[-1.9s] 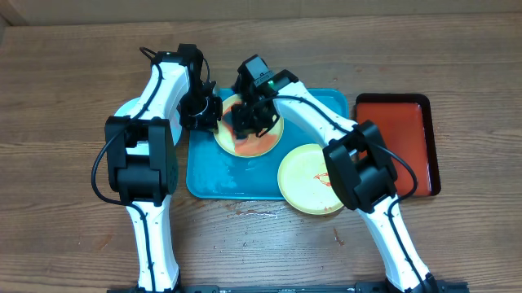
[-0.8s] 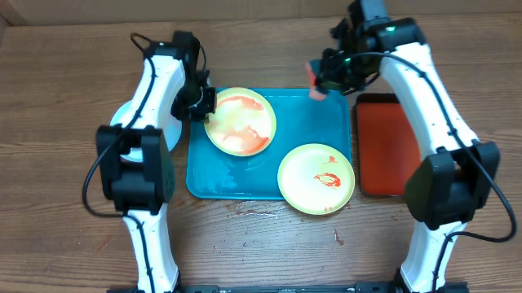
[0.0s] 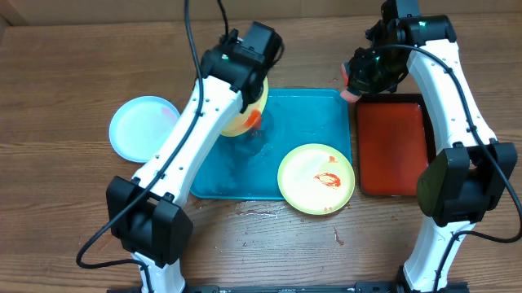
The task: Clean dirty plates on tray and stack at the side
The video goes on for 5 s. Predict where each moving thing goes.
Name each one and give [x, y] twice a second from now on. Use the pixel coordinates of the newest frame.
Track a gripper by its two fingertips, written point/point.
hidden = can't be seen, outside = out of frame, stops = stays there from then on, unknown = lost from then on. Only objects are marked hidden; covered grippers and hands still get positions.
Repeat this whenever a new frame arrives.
yellow plate: [235, 98] [224, 84] [222, 77] [231, 71] [232, 70] [234, 77] [207, 85] [146, 92] [140, 117] [144, 127] [145, 129]
robot's left gripper: [205, 85]/[205, 85] [205, 77]/[205, 77] [204, 67]/[204, 67] [215, 64]/[215, 64] [214, 63]/[215, 63] [218, 71]/[218, 71] [172, 90]/[172, 90] [103, 113]/[103, 113] [114, 140]/[114, 140] [116, 146]/[128, 136] [209, 111]/[230, 109]

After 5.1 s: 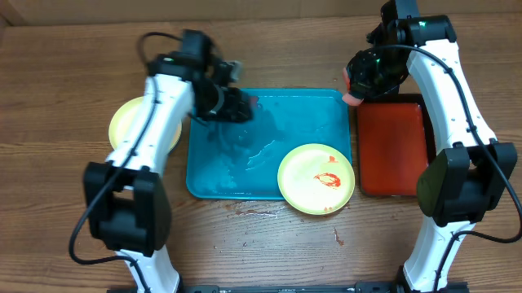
yellow plate: [316, 179] [316, 179] [314, 181] [312, 183] [293, 158] [268, 139] [269, 138] stops
pink and green sponge: [352, 87] [352, 88] [352, 88] [352, 88] [345, 86] [298, 91] [262, 121] [253, 121] [261, 127] [269, 132] [278, 133]
robot's left gripper: [230, 116]/[252, 116] [273, 153]/[290, 159] [270, 166]/[284, 169] [279, 172]/[280, 172] [264, 154]/[264, 154] [236, 139]/[236, 139] [236, 138]/[236, 138] stops
robot's right gripper: [353, 90]/[354, 90] [354, 91]/[354, 91] [354, 90]/[354, 90] [354, 90]/[354, 90] [349, 89]/[349, 89] [293, 96]/[293, 96] [262, 124]/[262, 124] [255, 120]/[255, 120] [254, 131]/[254, 131] [263, 137]/[263, 137] [289, 139]/[289, 140]

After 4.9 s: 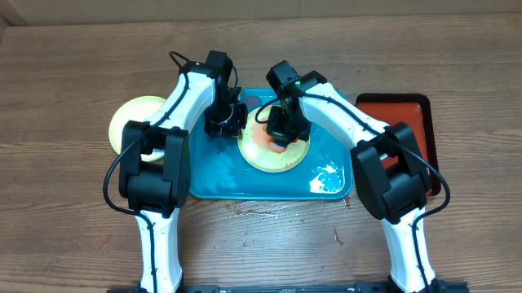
yellow plate: [273, 138] [271, 137] [269, 136] [267, 134] stops
pink and green sponge: [276, 136] [285, 123] [290, 113] [274, 119] [253, 140] [274, 141] [286, 131] [278, 115] [258, 115] [250, 123] [270, 127]
robot's right gripper: [284, 140]/[284, 140] [306, 134]/[306, 134] [294, 107]/[294, 107] [269, 129]/[270, 129] [253, 145]/[253, 145] [275, 150]/[275, 150] [303, 133]/[303, 133] [277, 105]/[277, 105] [254, 118]/[254, 118] [251, 127]/[251, 127] [275, 130]/[275, 130]

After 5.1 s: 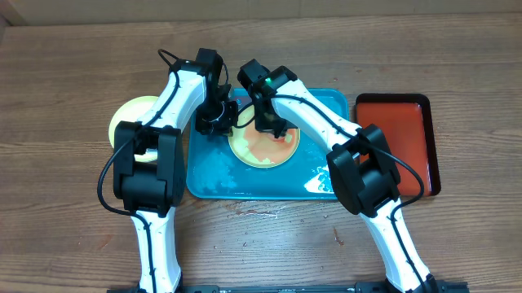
yellow plate: [263, 134] [255, 130] [246, 126] [236, 113] [231, 102] [226, 88] [228, 86] [239, 82] [247, 78] [250, 86] [262, 116]
pink and green sponge: [275, 128] [299, 110] [322, 93] [335, 87] [337, 87] [346, 85] [375, 80] [384, 80] [391, 81] [391, 86] [388, 110]
robot's left gripper: [229, 134]/[230, 134] [229, 134]/[229, 134] [217, 130]/[217, 130] [193, 99]/[193, 99] [208, 88]/[209, 88] [207, 83]/[207, 83] [207, 82]/[207, 82] [228, 77]/[228, 77] [233, 75]/[233, 75] [236, 79]/[236, 79] [234, 102]/[234, 102]
robot's right gripper: [282, 127]/[282, 127] [294, 122]/[294, 122] [321, 87]/[321, 87] [340, 86]/[340, 86] [340, 86]/[340, 86] [349, 82]/[349, 82] [383, 79]/[383, 79] [397, 79]/[397, 79] [396, 80]/[396, 80] [396, 82]/[396, 82] [391, 115]/[391, 115]

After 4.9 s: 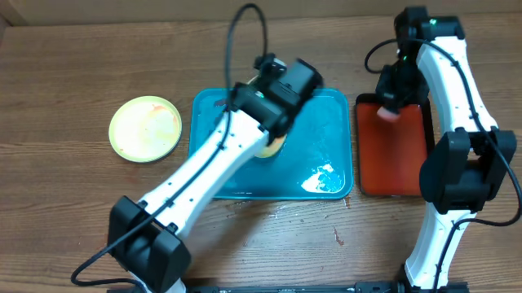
yellow plate: [263, 116] [258, 116] [209, 112] [161, 107] [134, 110] [139, 126] [142, 128] stops
pink and green sponge: [388, 105] [386, 130] [387, 132] stops
robot's left gripper: [237, 99]/[237, 99] [221, 105]/[221, 105] [192, 99]/[192, 98] [145, 110]/[145, 109] [94, 133]/[94, 133] [100, 149]/[111, 139] [103, 103]/[127, 89] [128, 81]/[166, 65] stops
robot's right gripper: [393, 106]/[393, 106] [389, 133]/[389, 133] [384, 136]/[403, 138] [372, 105]/[410, 109] [361, 98]/[401, 104] [360, 98]/[400, 104] [360, 101]/[400, 107] [395, 78]/[447, 85] [430, 113]/[493, 118] [434, 122]/[497, 128] [434, 101]/[494, 108]

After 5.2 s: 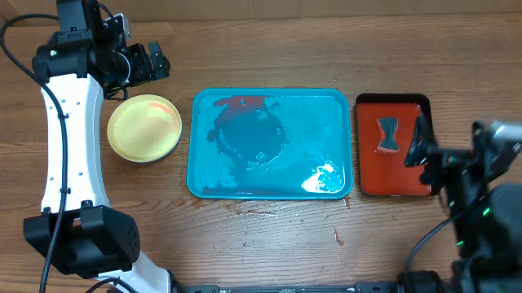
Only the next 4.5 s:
robot's left gripper: [130, 80]/[168, 65] [130, 80]/[168, 65] [130, 80]/[168, 65] [130, 80]/[168, 65] [130, 80]/[168, 65] [125, 76]/[166, 62] [122, 92]/[167, 84] [147, 141]/[193, 151] [154, 163]/[198, 174] [152, 167]/[196, 177]
robot's right gripper: [416, 120]/[469, 125] [397, 153]/[444, 153] [388, 159]/[431, 159] [382, 163]/[424, 163] stops

